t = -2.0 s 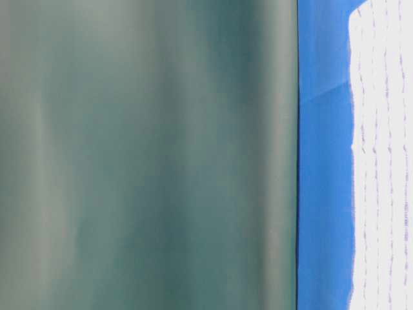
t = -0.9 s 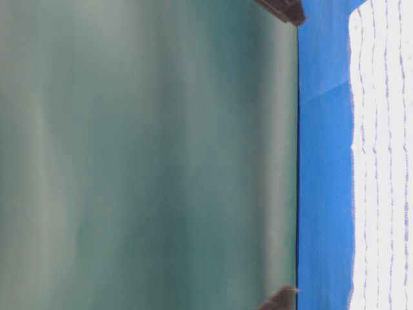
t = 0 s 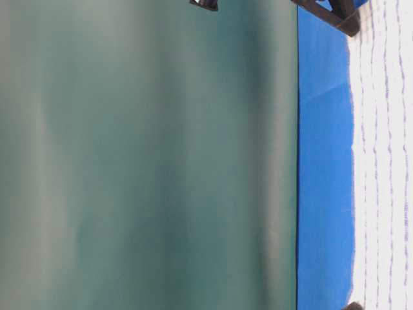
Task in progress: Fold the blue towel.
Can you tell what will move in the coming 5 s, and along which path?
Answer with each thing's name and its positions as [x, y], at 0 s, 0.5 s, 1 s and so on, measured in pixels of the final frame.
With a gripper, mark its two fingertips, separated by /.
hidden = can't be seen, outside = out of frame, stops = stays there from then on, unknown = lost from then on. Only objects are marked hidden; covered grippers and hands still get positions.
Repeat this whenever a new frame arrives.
blue-striped white towel: [383, 155] [381, 154] [376, 154] [370, 155] [372, 157] [396, 138] [410, 58] [410, 58] [410, 58] [410, 58] [410, 71]
right gripper: [358, 31]/[354, 35] [345, 33]/[341, 36] outside outside outside outside outside outside outside [340, 2]/[335, 5] [394, 1]/[390, 3]

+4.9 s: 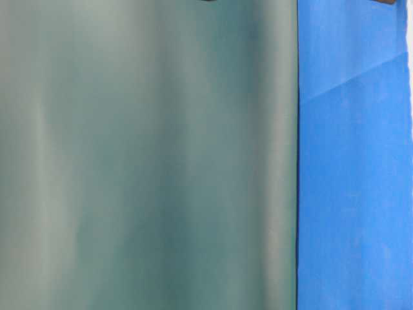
blue-striped white towel: [410, 58] [410, 110] [394, 157] [370, 158] [347, 150] [338, 76] [344, 50] [358, 77] [365, 102] [371, 127] [376, 142]
left gripper: outside outside outside [318, 295]/[313, 289] [309, 183]/[302, 176] [292, 54]/[285, 52] [316, 14]/[309, 13] [373, 39]/[364, 36] [388, 74]/[377, 74] [402, 109]/[388, 113] [386, 143]/[371, 148]
right gripper: [394, 1]/[390, 3] outside outside [307, 21]/[302, 25] [262, 72]/[258, 76] [249, 67]/[245, 70] [259, 79]/[256, 82] [278, 122]/[275, 125] [288, 134]/[284, 138] [298, 145]/[293, 149] [297, 141]/[291, 146]

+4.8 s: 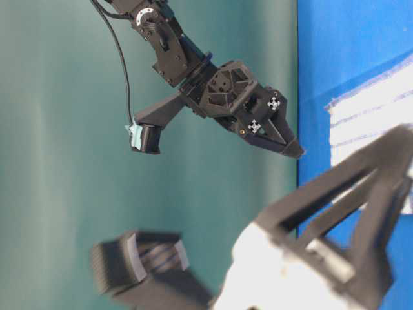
blue-striped white towel: [376, 142] [376, 142] [376, 142] [376, 142] [376, 142] [375, 142] [374, 142] [368, 143] [352, 141] [330, 139] [326, 133]
left gripper: [410, 130]/[395, 137] [345, 164]/[333, 165] [280, 197]/[270, 194] [278, 205]/[271, 200] [315, 196]/[309, 192] [343, 190]/[339, 187] [341, 192]/[337, 189] [321, 183]/[317, 180] [289, 179]/[285, 176] [256, 186]/[251, 183] [271, 194]/[265, 191]
right gripper: [305, 152]/[299, 157] [285, 122]/[278, 127] [265, 92]/[258, 97] [279, 88]/[273, 93] [315, 101]/[309, 105] [343, 112]/[338, 116] [342, 116]/[338, 120] [328, 116]/[323, 120] [295, 110]/[291, 114] [265, 89]/[260, 92] [272, 61]/[266, 66]

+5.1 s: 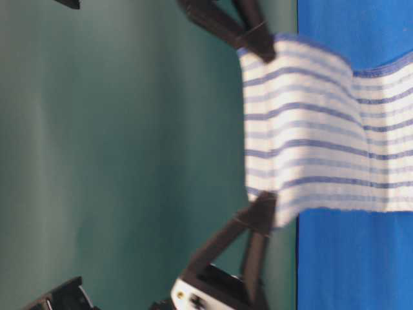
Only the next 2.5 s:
blue-striped white towel: [326, 132] [374, 123] [395, 127] [395, 132] stops
left gripper: [276, 196]/[269, 192] [372, 188]/[367, 185] [399, 205]/[378, 195] [317, 258]/[298, 247] outside outside
right gripper: [274, 57]/[268, 61] [370, 45]/[362, 50] [399, 29]/[375, 49] [296, 13]/[275, 28] outside outside

